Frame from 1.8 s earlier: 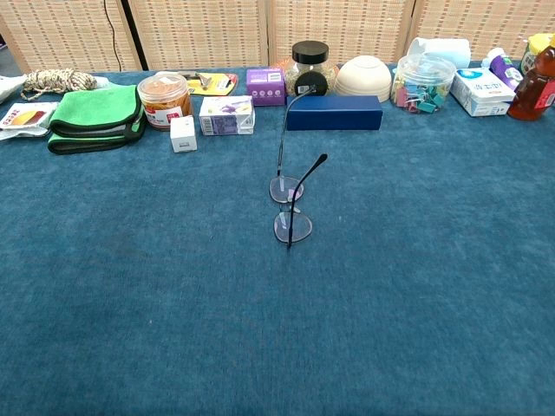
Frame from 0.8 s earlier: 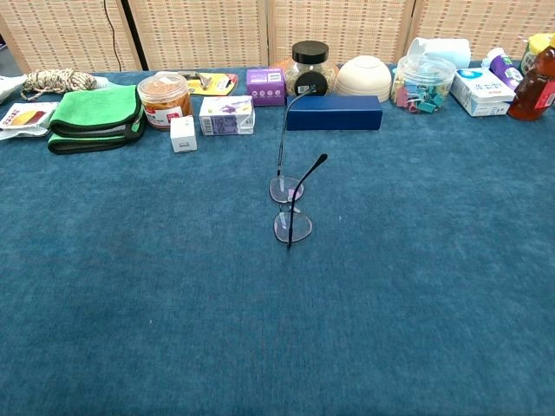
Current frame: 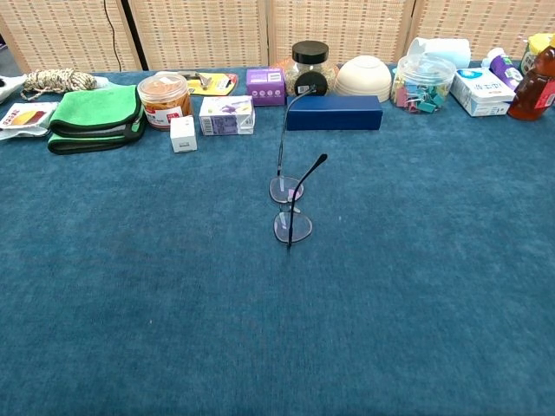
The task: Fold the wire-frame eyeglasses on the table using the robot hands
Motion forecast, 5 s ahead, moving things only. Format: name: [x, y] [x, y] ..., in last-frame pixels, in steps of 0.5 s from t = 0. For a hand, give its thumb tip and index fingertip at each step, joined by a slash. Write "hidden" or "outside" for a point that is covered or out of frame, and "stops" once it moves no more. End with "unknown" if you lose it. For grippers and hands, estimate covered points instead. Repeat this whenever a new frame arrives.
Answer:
wire-frame eyeglasses: [292, 189] [292, 189] [292, 189] [292, 189] [297, 190] [310, 192] [327, 202] [342, 208] stops
left robot hand: outside [36, 150]/[87, 87] [116, 153]/[166, 100] [190, 159]/[237, 114] [246, 157]/[292, 112] [288, 161]/[335, 113] [321, 173]/[368, 133] [342, 171]/[384, 133] [257, 133]/[299, 86] [187, 157]/[234, 112] [220, 197]/[267, 157]

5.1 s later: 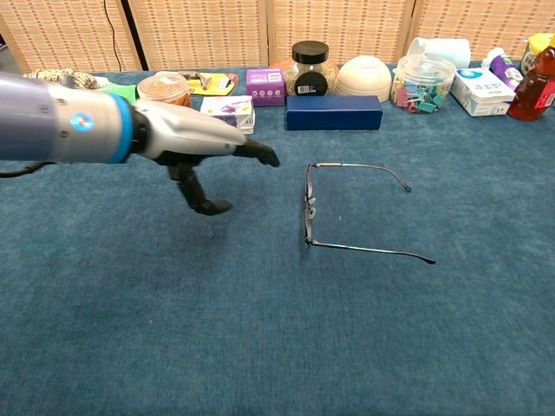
wire-frame eyeglasses: [345, 210] [349, 219] [363, 230] [371, 237] stops
left robot hand: [232, 205]/[277, 166] [287, 213]/[325, 177] [298, 200]/[336, 163] [258, 169]/[298, 125] [97, 118]/[140, 59] outside outside outside outside outside outside
right robot hand: outside outside outside outside outside outside [543, 198]/[475, 88] [482, 208]/[413, 103] [400, 228]/[334, 133] [353, 255]/[294, 166] [330, 274]/[275, 185]

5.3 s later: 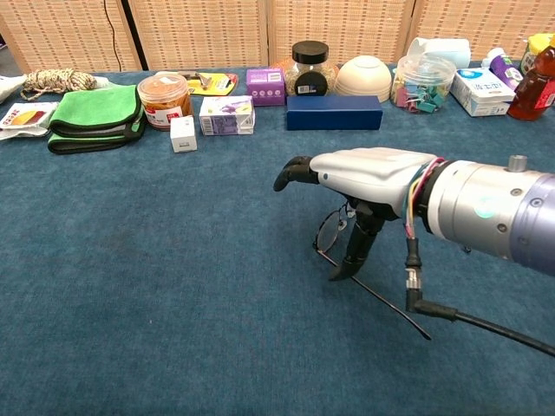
wire-frame eyeglasses: [371, 237] [373, 222] [373, 221] [379, 225] [387, 229] [388, 226] [388, 224] [388, 224] [388, 224] [388, 224] [375, 213]
right robot hand: [330, 279]/[277, 190] [362, 266]/[302, 184] [380, 263]/[330, 200] [384, 259]/[352, 218] [377, 253]/[364, 219] [388, 246]/[361, 207] [404, 231]/[367, 187] [402, 223]/[366, 176] [393, 237]/[342, 171] [383, 251]/[320, 168] [380, 231]/[328, 150]

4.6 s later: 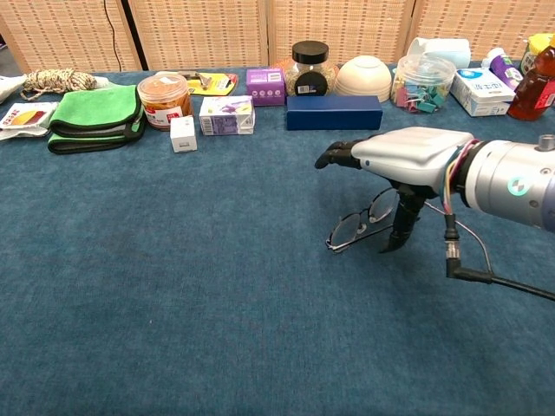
wire-frame eyeglasses: [388, 224] [372, 211] [365, 203] [377, 205] [403, 206] [418, 206] [409, 206] [413, 202] stops
right robot hand: [380, 252]/[317, 167] [380, 226]/[331, 146] [396, 209]/[354, 131] [433, 214]/[391, 142] [476, 228]/[437, 166] [518, 232]/[483, 178] [529, 201]/[496, 141] [504, 143]/[474, 84] [453, 100]/[429, 64] [417, 101]/[397, 82] [429, 126]/[407, 106]

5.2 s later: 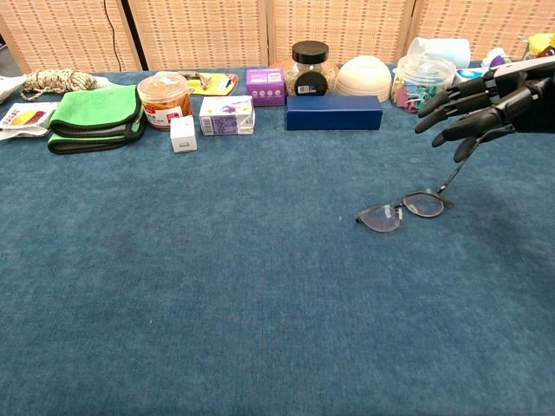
wire-frame eyeglasses: [417, 198] [434, 191] [447, 192] [447, 192] [447, 192] [443, 193] [433, 199] [429, 204] [430, 212] stops
right robot hand: [442, 136]/[419, 115] [480, 152]/[452, 131] [506, 119]/[467, 92] [536, 70]/[481, 62] [534, 71]/[477, 73] [501, 92]/[440, 97] [462, 133]/[399, 129] [442, 172]/[382, 152] [441, 204]/[383, 177] [462, 194]/[397, 134] [497, 178]/[435, 110]

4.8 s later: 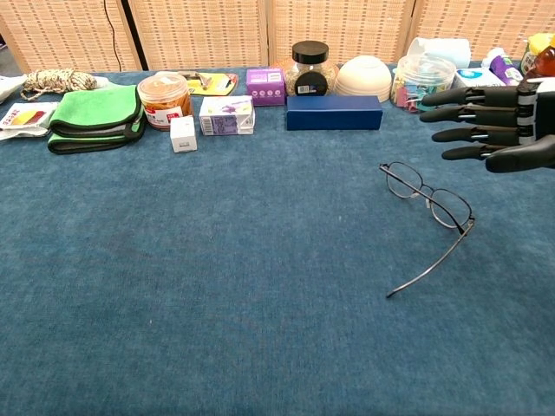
wire-frame eyeglasses: [430, 212] [430, 212] [430, 212] [430, 212] [430, 212] [430, 212] [427, 211] [413, 205] [409, 211] stops
right robot hand: [487, 164]/[422, 101] [513, 199]/[454, 122] [548, 227]/[487, 157] [531, 248]/[471, 183] [503, 252]/[449, 189] [480, 250]/[439, 198] [459, 248]/[431, 205] [442, 239]/[425, 204] [441, 223]/[434, 191] [475, 198]/[450, 148] [512, 150]/[489, 79]

